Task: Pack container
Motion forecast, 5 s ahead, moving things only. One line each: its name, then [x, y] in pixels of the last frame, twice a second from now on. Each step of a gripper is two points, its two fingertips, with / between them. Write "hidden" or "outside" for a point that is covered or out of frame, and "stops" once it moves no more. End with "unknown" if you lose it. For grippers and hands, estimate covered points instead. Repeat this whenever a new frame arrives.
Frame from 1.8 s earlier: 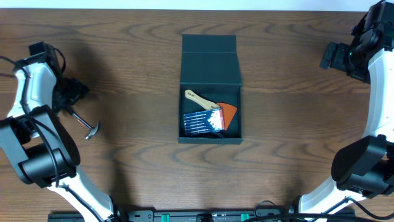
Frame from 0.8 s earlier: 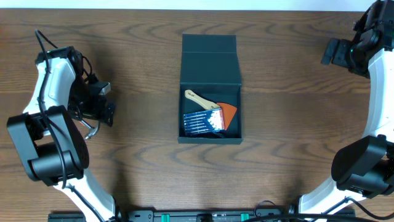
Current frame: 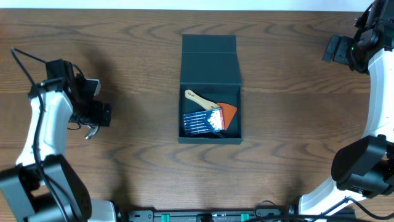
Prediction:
robot's left gripper: [79, 117]/[109, 120] [77, 123]/[106, 123] [80, 126]/[108, 126] [82, 130]/[110, 130] [83, 133]/[108, 132] [87, 133]/[105, 133] [90, 133]/[101, 133] [92, 133]/[97, 133] [92, 133]/[96, 133] [92, 133]/[96, 133] [88, 128]/[91, 128]

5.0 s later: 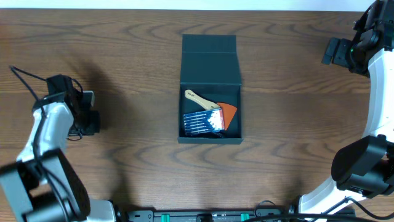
small claw hammer: hidden hidden [162, 62] [191, 84] [197, 95] [206, 107] hidden hidden hidden hidden hidden
robot's left gripper: [89, 128]/[92, 128] [106, 116]/[109, 116] [174, 81]/[177, 83] [211, 104]/[214, 105] [217, 107]/[220, 108] [225, 119]/[227, 120] [220, 119]/[234, 124] [213, 116]/[241, 127] [208, 109]/[234, 122] [218, 99]/[237, 124] [241, 110]/[246, 141]
robot's right gripper: [327, 57]/[360, 68] [327, 58]/[360, 68] [325, 64]/[358, 74] [324, 67]/[358, 77] [324, 69]/[357, 79] [324, 69]/[357, 79] [324, 69]/[357, 79] [324, 69]/[357, 79] [324, 69]/[357, 79] [324, 69]/[357, 79] [327, 71]/[352, 78]

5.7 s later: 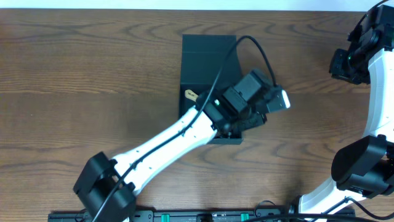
small claw hammer: hidden [217, 117] [218, 117] [214, 125] [211, 130] stops
robot's left gripper: [260, 106]/[260, 107] [252, 105]/[253, 105] [229, 100]/[230, 100] [212, 105]/[212, 105] [201, 112]/[201, 113] [200, 112]/[200, 112] [186, 83]/[203, 99] [144, 54]/[149, 56] [160, 64]/[161, 64] [167, 72]/[167, 72] [171, 69]/[171, 69]
robot's right gripper: [334, 74]/[343, 77] [334, 75]/[342, 77] [334, 77]/[342, 80] [334, 77]/[342, 80] [333, 77]/[342, 80] [331, 77]/[344, 81] [320, 70]/[344, 78] [296, 60]/[296, 60] [260, 71]/[260, 71] [248, 78]/[248, 78] [242, 75]/[242, 75]

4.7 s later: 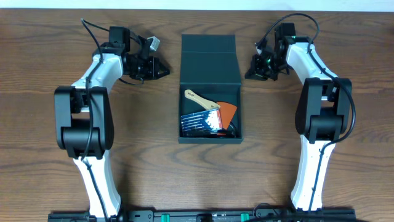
dark green hinged box lid: [211, 59] [211, 59] [210, 58] [211, 53] [213, 45] [214, 51] [212, 114] stops
robot's left gripper: [168, 71]/[169, 71] [174, 71]/[174, 71] [183, 70]/[184, 70] [186, 63]/[186, 63] [186, 56]/[186, 56] [184, 55]/[185, 55] [177, 80]/[178, 80] [162, 82]/[162, 82] [148, 82]/[148, 82] [109, 81]/[110, 81] [93, 81]/[93, 81]
robot's right gripper: [246, 76]/[246, 76] [239, 74]/[239, 74] [235, 71]/[235, 71] [232, 71]/[232, 71] [235, 63]/[235, 63] [239, 63]/[239, 63] [251, 65]/[251, 65] [277, 56]/[277, 56] [298, 46]/[298, 46] [235, 78]/[235, 78] [227, 107]/[227, 107]

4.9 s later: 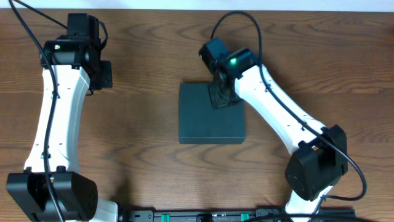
robot's left gripper: [93, 81]/[93, 81] [87, 81]/[98, 82] [69, 77]/[105, 76] [75, 95]/[113, 93] [72, 130]/[112, 127] [67, 133]/[107, 128] stops
robot's right gripper: [227, 103]/[227, 103] [226, 111]/[226, 111] [244, 82]/[273, 83] [279, 75]/[311, 81] [275, 114]/[310, 120] [282, 123]/[317, 129] [281, 123]/[316, 129] [294, 120]/[332, 123] [283, 117]/[320, 115] [275, 128]/[309, 127] [275, 128]/[308, 127]

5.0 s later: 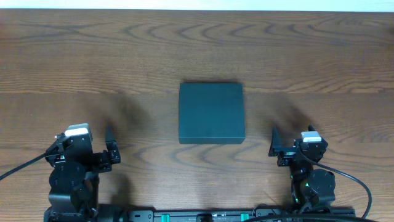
robot's left gripper: [66, 133]/[107, 128] [66, 133]/[107, 128] [86, 126]/[125, 128] [98, 120]/[133, 122] [103, 125]/[136, 126] stops

